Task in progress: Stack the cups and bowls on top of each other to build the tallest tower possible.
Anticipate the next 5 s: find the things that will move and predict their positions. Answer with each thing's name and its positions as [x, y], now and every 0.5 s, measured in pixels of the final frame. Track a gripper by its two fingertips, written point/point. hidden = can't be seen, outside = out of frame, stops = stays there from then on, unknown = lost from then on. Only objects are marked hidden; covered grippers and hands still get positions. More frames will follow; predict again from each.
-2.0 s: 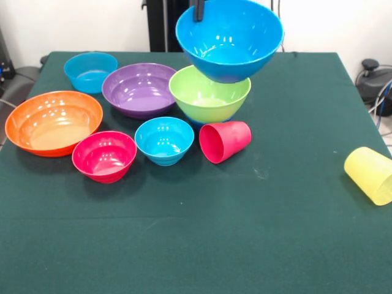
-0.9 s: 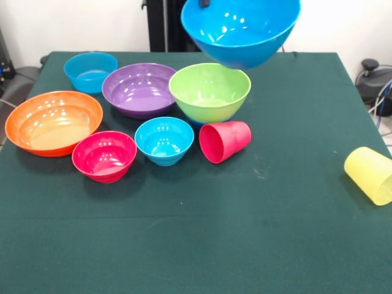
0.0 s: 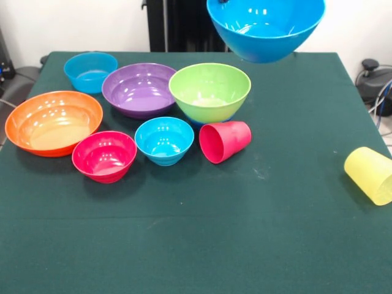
large blue bowl: [266, 15] [263, 18] [243, 20] [228, 25] [223, 36] [224, 42] [223, 42] [227, 43] [231, 46] [220, 51] [216, 56]
gripper: outside [216, 3]/[216, 3] [199, 3]/[199, 3] [184, 7]/[184, 7] [181, 18]/[181, 18] [183, 25]/[183, 25] [181, 25]/[181, 25] [186, 25]/[186, 25] [189, 28]/[189, 28] [179, 33]/[179, 33] [176, 38]/[176, 38]

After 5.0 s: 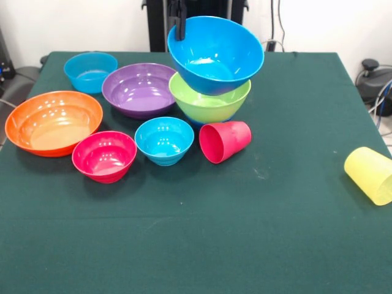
large blue bowl: [216, 56] [213, 58] [210, 60] [205, 61] [203, 62] [216, 62] [231, 62] [232, 62] [228, 62] [233, 57] [233, 53]
gripper: [176, 38]/[176, 38] [175, 41]/[175, 41] [173, 43]/[173, 43] [168, 44]/[168, 44] [165, 45]/[165, 45] [178, 47]/[178, 47] [192, 48]/[192, 48] [189, 50]/[189, 50] [185, 50]/[185, 50] [194, 44]/[194, 44] [193, 40]/[193, 40]

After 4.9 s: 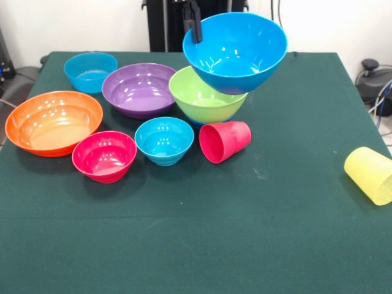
large blue bowl: [235, 53] [226, 52] [217, 53] [215, 55] [225, 59] [227, 61] [224, 60] [212, 60] [204, 59] stops
gripper: [194, 40]/[194, 40] [187, 39]/[187, 39] [177, 39]/[177, 39] [179, 43]/[179, 43] [188, 48]/[188, 48] [189, 50]/[189, 50] [189, 50]/[189, 50] [178, 48]/[178, 48] [168, 48]/[168, 48] [171, 50]/[171, 50] [171, 50]/[171, 50]

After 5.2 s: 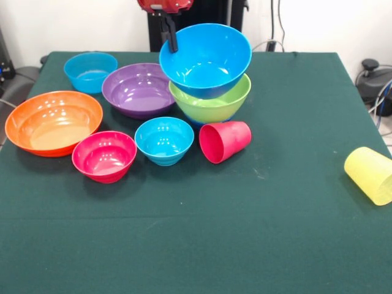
large blue bowl: [205, 61] [209, 61] [218, 60] [221, 59] [220, 59] [215, 58] [211, 64] [210, 90] stops
gripper: [171, 50]/[171, 50] [172, 51]/[172, 51] [183, 50]/[183, 50] [185, 50]/[185, 50] [185, 49]/[185, 49] [181, 49]/[181, 49] [177, 48]/[177, 48] [183, 49]/[169, 47] [181, 50]/[167, 48] [189, 50]/[174, 48] [225, 49]/[206, 49]

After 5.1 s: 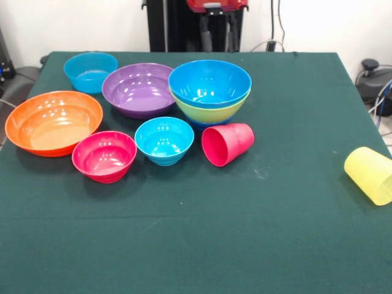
gripper: [232, 51]/[213, 50] [250, 56]/[229, 56] [276, 56]/[254, 56] [321, 55]/[296, 54] [340, 69]/[314, 67] [323, 100]/[300, 95] [311, 103]/[289, 97] [310, 103]/[288, 97] [319, 110]/[296, 103] [330, 117]/[306, 111] [343, 128]/[318, 121]

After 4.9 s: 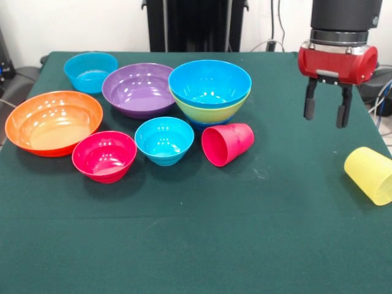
gripper: [337, 125]/[313, 119] [363, 131]/[338, 125] [362, 132]/[337, 126] [369, 125]/[342, 119] [390, 126]/[360, 122] outside/[370, 137] outside/[376, 150] outside/[384, 157] outside/[383, 161] outside/[377, 157] outside/[371, 161]

